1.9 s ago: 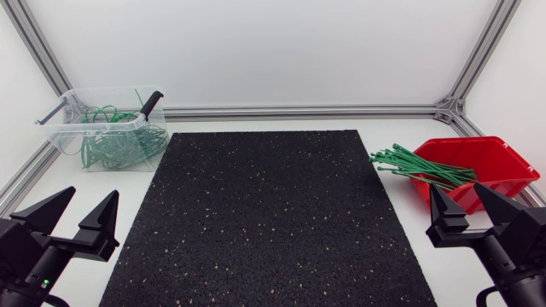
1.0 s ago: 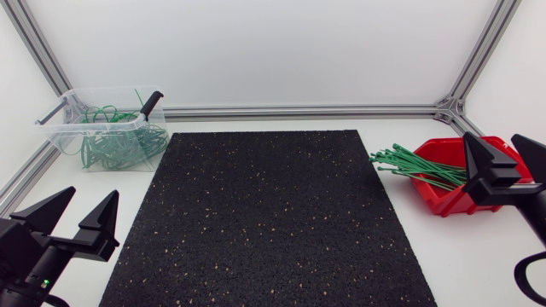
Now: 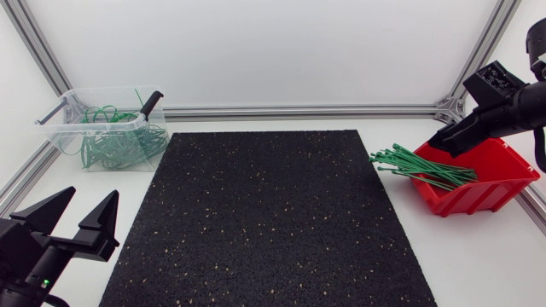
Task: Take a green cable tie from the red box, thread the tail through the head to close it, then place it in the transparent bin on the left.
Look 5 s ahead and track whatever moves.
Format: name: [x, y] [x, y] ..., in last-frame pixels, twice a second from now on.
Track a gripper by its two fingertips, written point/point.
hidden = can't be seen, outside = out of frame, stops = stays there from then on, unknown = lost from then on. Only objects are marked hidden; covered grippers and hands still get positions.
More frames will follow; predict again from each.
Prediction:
green cable tie: [424, 179] [424, 179] [424, 179] [424, 179] [424, 179] [424, 179] [425, 180] [428, 182] [440, 159] [415, 140] [363, 120]
robot's right gripper: [425, 145]/[458, 127] [425, 190]/[437, 163] [427, 196]/[427, 178] [417, 185]/[417, 174] [416, 187]/[416, 177] [415, 185]/[415, 177] [414, 183]/[414, 179] [415, 185]/[414, 185] [424, 150]/[424, 149] [412, 104]/[412, 104] [351, 73]/[351, 73]

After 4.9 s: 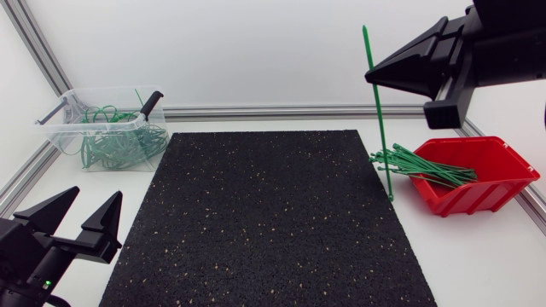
green cable tie: [380, 113] [298, 148] [248, 183] [255, 215] [268, 236] [269, 241] stops
robot's right gripper: [362, 78]/[362, 78] [279, 102]/[279, 102] [225, 135]/[225, 135] [264, 170]/[265, 170] [289, 180]/[312, 177] [261, 223]/[274, 185] [265, 270]/[252, 225] [264, 280]/[236, 241] [243, 295]/[218, 263] [241, 304]/[225, 283] [234, 299]/[228, 291]

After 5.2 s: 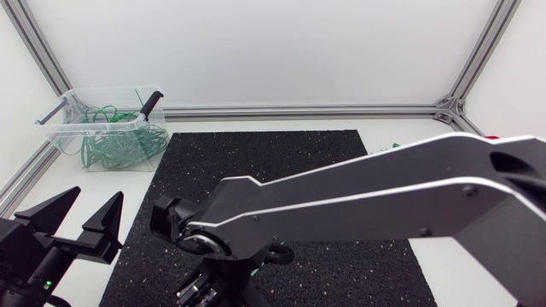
green cable tie: [271, 249] [296, 214] [303, 184] [296, 180] [283, 192] [264, 194] [250, 214] [243, 218] [244, 214] [243, 220] [238, 209]
robot's left gripper: [82, 188]/[127, 194] [80, 182]/[125, 189] [94, 156]/[128, 158] [135, 150]/[158, 158] [179, 157]/[192, 189] [203, 159]/[203, 201] [222, 171]/[215, 221] [229, 157]/[213, 217] [231, 173]/[222, 203] [228, 184]/[227, 189] [227, 176]/[227, 177]
robot's right gripper: [233, 298]/[230, 294] [240, 241]/[239, 239] [252, 177]/[251, 175] [248, 159]/[247, 157] [236, 160]/[235, 158] [217, 162]/[216, 160] [203, 183]/[201, 181] [196, 184]/[194, 181] [204, 179]/[201, 176] [212, 175]/[209, 172] [242, 155]/[229, 140]

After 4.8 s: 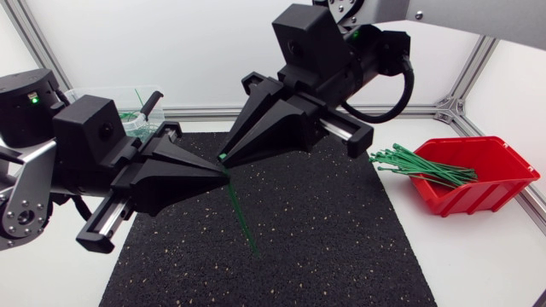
green cable tie: [240, 211] [235, 206] [231, 198] [237, 203] [242, 208] stops
robot's left gripper: [230, 183]/[230, 184] [228, 156]/[228, 156] [229, 147]/[229, 147] [231, 116]/[231, 116] [232, 140]/[232, 140] [236, 140]/[236, 140] [234, 140]/[234, 140] [232, 134]/[232, 135] stops
robot's right gripper: [222, 167]/[217, 162] [252, 158]/[241, 142] [253, 172]/[253, 151] [251, 172]/[254, 154] [248, 172]/[251, 155] [226, 165]/[229, 156] [226, 160]/[226, 160] stops

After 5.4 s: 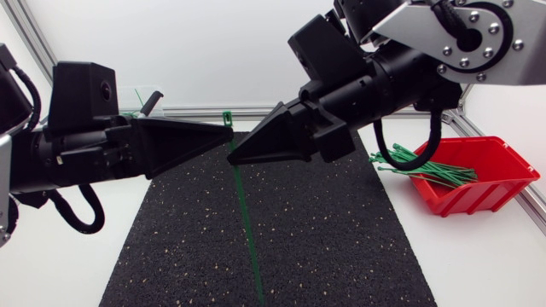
green cable tie: [245, 208] [242, 204] [227, 190] [216, 199] [217, 192] [210, 209] [216, 215] [218, 217] [219, 219] [219, 221] [220, 224]
robot's left gripper: [235, 137]/[235, 138] [236, 138]/[236, 138] [215, 125]/[215, 125] [214, 135]/[214, 135] [223, 126]/[223, 126] [226, 146]/[226, 146] [235, 151]/[235, 151] [240, 154]/[240, 154] stops
robot's right gripper: [224, 162]/[224, 162] [224, 161]/[224, 161] [239, 164]/[243, 155] [258, 176]/[264, 156] [258, 177]/[258, 151] [237, 176]/[230, 150] [231, 201]/[218, 180] [225, 232]/[207, 218] [215, 262]/[197, 252] [209, 269]/[195, 261] [200, 275]/[197, 273]

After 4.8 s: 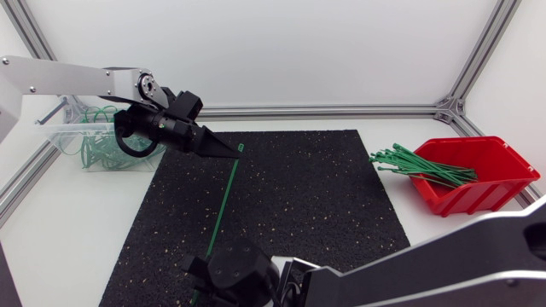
green cable tie: [219, 222] [221, 227] [225, 224] [243, 215] [260, 211] [261, 202] [261, 193] [265, 188] [276, 190] [281, 201] [286, 210]
robot's left gripper: [240, 158]/[240, 158] [240, 159]/[240, 159] [235, 156]/[235, 156] [231, 156]/[231, 156] [247, 159]/[247, 159] [247, 165]/[247, 165] [247, 160]/[247, 160] [243, 152]/[243, 152] [242, 130]/[242, 130] [250, 168]/[250, 168] [258, 176]/[258, 176]
robot's right gripper: [200, 275]/[192, 271] [197, 276]/[197, 275] [187, 254]/[187, 254] [208, 254]/[208, 254] [231, 256]/[231, 256] [255, 239]/[255, 239] [245, 212]/[245, 212] [250, 184]/[250, 184] [249, 171]/[249, 171] [259, 197]/[259, 197] [263, 199]/[263, 199]

